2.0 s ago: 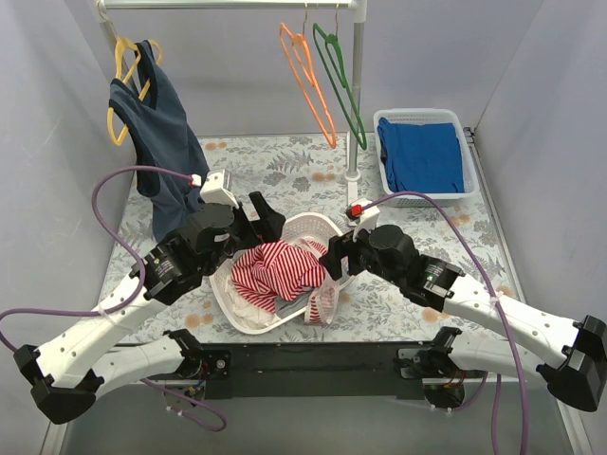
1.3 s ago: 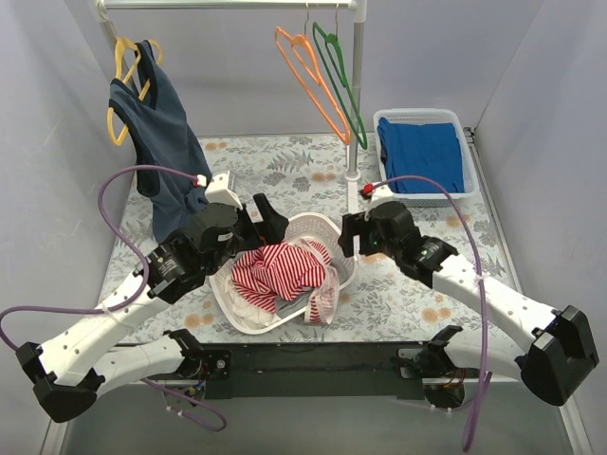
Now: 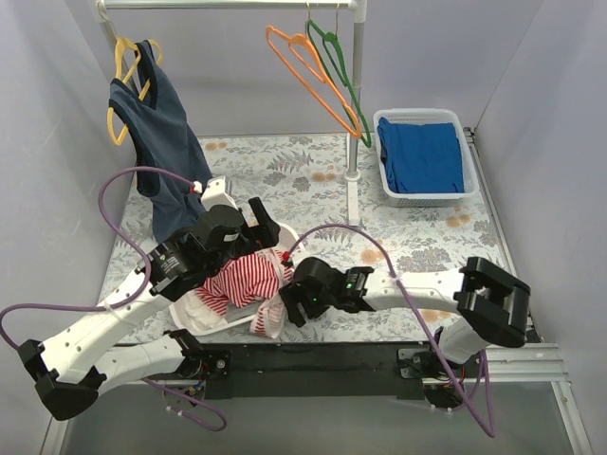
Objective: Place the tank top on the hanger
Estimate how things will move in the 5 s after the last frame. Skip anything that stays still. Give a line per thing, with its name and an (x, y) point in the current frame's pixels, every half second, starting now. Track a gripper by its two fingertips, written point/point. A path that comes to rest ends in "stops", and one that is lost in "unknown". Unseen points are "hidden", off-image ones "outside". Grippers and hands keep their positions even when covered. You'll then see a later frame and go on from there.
red and white striped tank top: (246, 286) (216, 279) (211, 275) (211, 275) (199, 282) (187, 288) (185, 285) (181, 273) (163, 209) (227, 157) (308, 258)
white oval laundry basket: (236, 279) (207, 270) (200, 268) (200, 268) (181, 275) (162, 282) stops
robot's left gripper: (243, 236)/(278, 226) (235, 226)/(270, 214) (235, 222)/(271, 211) (233, 223)/(269, 211) (213, 229)/(245, 209) (177, 248)/(200, 216) (158, 278)/(169, 253) (151, 230)/(152, 228) (142, 168)/(144, 166) (236, 127)/(237, 127) (287, 231)/(310, 226)
robot's right gripper: (290, 318)/(310, 303) (246, 318)/(263, 301) (275, 289)/(294, 274) (273, 232)/(295, 225) (240, 282)/(260, 266) (268, 261)/(290, 248) (296, 260)/(319, 248) (300, 256)/(323, 244) (297, 243)/(320, 228) (317, 213)/(345, 199) (337, 261)/(362, 253)

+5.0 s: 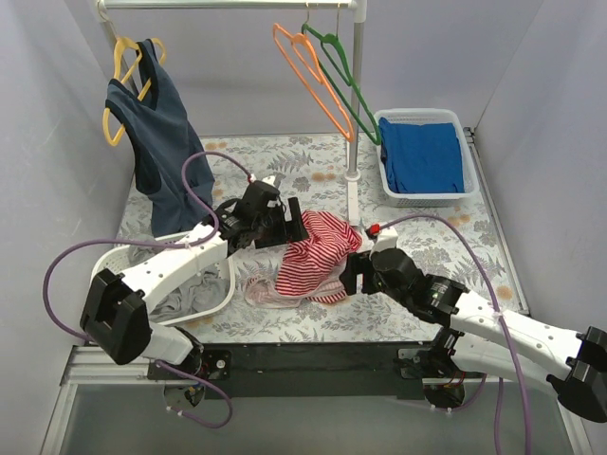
red and white striped tank top: (311, 262) (310, 262) (314, 265) (315, 266) (318, 263) (321, 236) (319, 207) (326, 248) (324, 271) stops
robot's left gripper: (280, 242)/(307, 236) (254, 272)/(282, 266) (252, 284)/(276, 278) (264, 309)/(285, 306) (268, 313)/(272, 312) (285, 206)/(287, 205) (267, 100)/(270, 100) (283, 166)/(286, 166) (278, 217)/(303, 215) (278, 198)/(307, 196) (274, 197)/(304, 195)
robot's right gripper: (341, 276)/(366, 269) (335, 294)/(355, 289) (357, 268)/(357, 268) (365, 271)/(365, 271) (365, 268)/(365, 268) (362, 203)/(362, 203) (393, 124)/(393, 124) (367, 193)/(367, 193) (346, 238)/(366, 229) (322, 139)/(345, 124) (336, 99)/(353, 88)

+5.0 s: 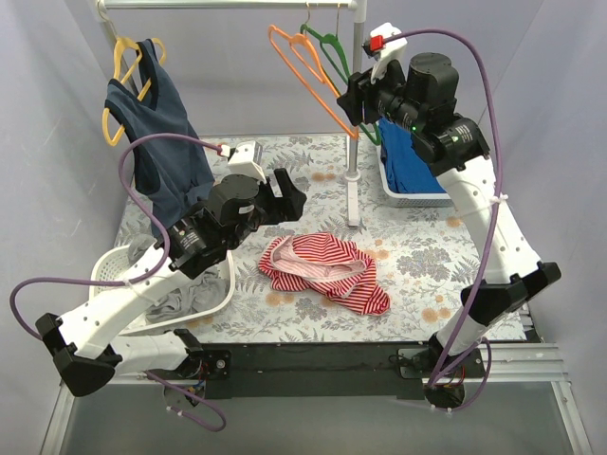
orange hanger: (311, 75) (306, 77) (306, 72) (303, 74) (301, 66) (301, 80) (328, 182) (353, 235) (363, 248) (352, 256) (337, 262)
robot's left gripper: (275, 198)/(304, 195) (273, 197)/(303, 195) (269, 196)/(299, 195) (267, 196)/(297, 195) (264, 200)/(294, 198) (262, 208)/(292, 205) (264, 248)/(285, 246) (273, 250)/(290, 250) (271, 244)/(284, 245) (271, 244)/(273, 244) (272, 235)/(273, 235)
robot's right gripper: (337, 99)/(355, 87) (329, 104)/(342, 95) (324, 110)/(334, 103) (331, 103)/(331, 103) (330, 96)/(330, 96) (332, 131)/(332, 131) (368, 221)/(368, 221) (387, 262)/(387, 262) (389, 272)/(389, 272) (382, 280)/(382, 280) (373, 283)/(373, 283)

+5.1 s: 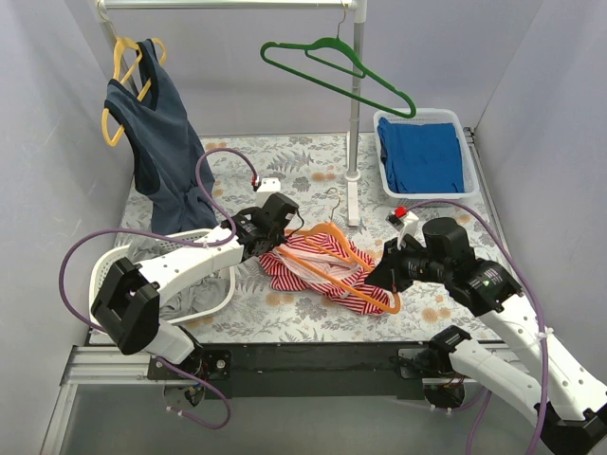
orange hanger: (336, 263) (339, 257) (333, 261) (320, 254) (310, 253) (305, 252) stops
robot's left gripper: (270, 233)/(272, 233) (260, 229)/(262, 229) (262, 228)/(264, 228) (270, 226)/(272, 226) (270, 226)/(271, 226) (269, 224)/(272, 224) (272, 215)/(293, 217) (295, 213)/(312, 215) (293, 208)/(308, 210) (301, 211)/(303, 211) (296, 211)/(298, 211)
robot's right gripper: (365, 278)/(365, 278) (370, 277)/(370, 277) (366, 282)/(366, 282) (352, 267)/(352, 267) (341, 267)/(341, 267) (334, 265)/(334, 265) (334, 266)/(334, 266) (334, 265)/(334, 265) (334, 265)/(334, 265) (334, 265)/(335, 264) (350, 250)/(361, 247)

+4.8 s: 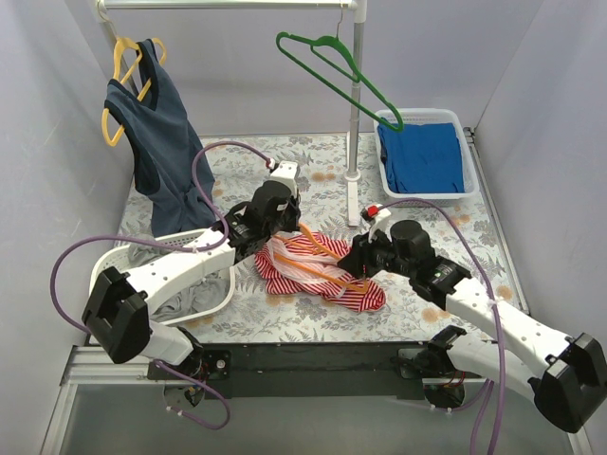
red and white striped tank top: (317, 270) (317, 270) (317, 270) (317, 270) (318, 269) (319, 269) (320, 266) (321, 262) (325, 256) (323, 214) (318, 210)
orange hanger: (305, 251) (303, 251) (302, 249) (300, 244) (299, 239) (298, 236) (297, 232) (298, 214) (304, 186) (304, 126) (308, 167)
robot's left gripper: (298, 212)/(300, 213) (294, 213)/(296, 213) (293, 212)/(295, 212) (289, 208)/(291, 209) (283, 198)/(285, 198) (280, 197)/(282, 197) (280, 196)/(282, 196) (290, 180)/(292, 180) (300, 144)/(302, 144) (294, 67)/(297, 67) (292, 132)/(294, 132)
robot's right gripper: (338, 262)/(347, 256) (357, 256)/(368, 254) (352, 260)/(360, 259) (354, 260)/(354, 260) (365, 256)/(365, 256) (370, 257)/(370, 257) (359, 229)/(359, 229) (347, 213)/(347, 213) (350, 184)/(370, 176) (375, 148)/(402, 134) (374, 179)/(396, 164)

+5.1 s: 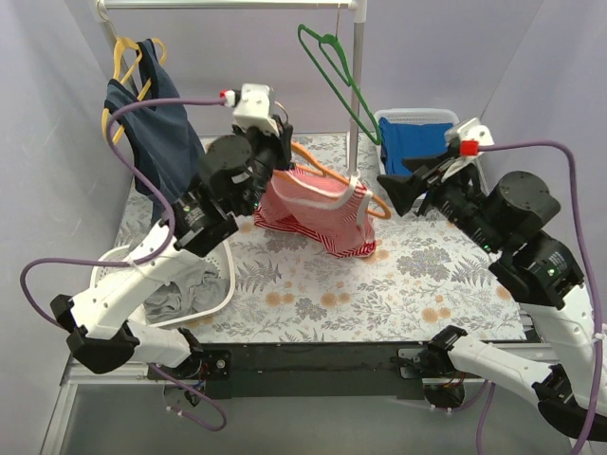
red and white striped tank top: (317, 210) (320, 232) (320, 233) (320, 232) (318, 228) (307, 213) (262, 169) (241, 149) (233, 141) (229, 138) (226, 138)
orange hanger: (308, 176) (306, 194) (307, 193) (307, 193) (311, 195) (296, 166) (244, 101) (227, 73) (215, 67) (210, 65) (207, 67)
robot's left gripper: (290, 125)/(293, 125) (302, 152)/(304, 153) (303, 150)/(306, 151) (305, 151)/(307, 152) (276, 146)/(316, 151) (221, 162)/(263, 162) (232, 212)/(269, 212) (221, 221)/(256, 220) (218, 221)/(252, 220) stops
robot's right gripper: (377, 174)/(400, 159) (363, 208)/(376, 200) (374, 212)/(386, 204) (357, 220)/(363, 214) (353, 216)/(353, 216) (328, 184)/(328, 184) (267, 121)/(267, 121) (246, 100)/(246, 100) (231, 99)/(231, 99) (227, 101)/(227, 101) (224, 105)/(224, 105)

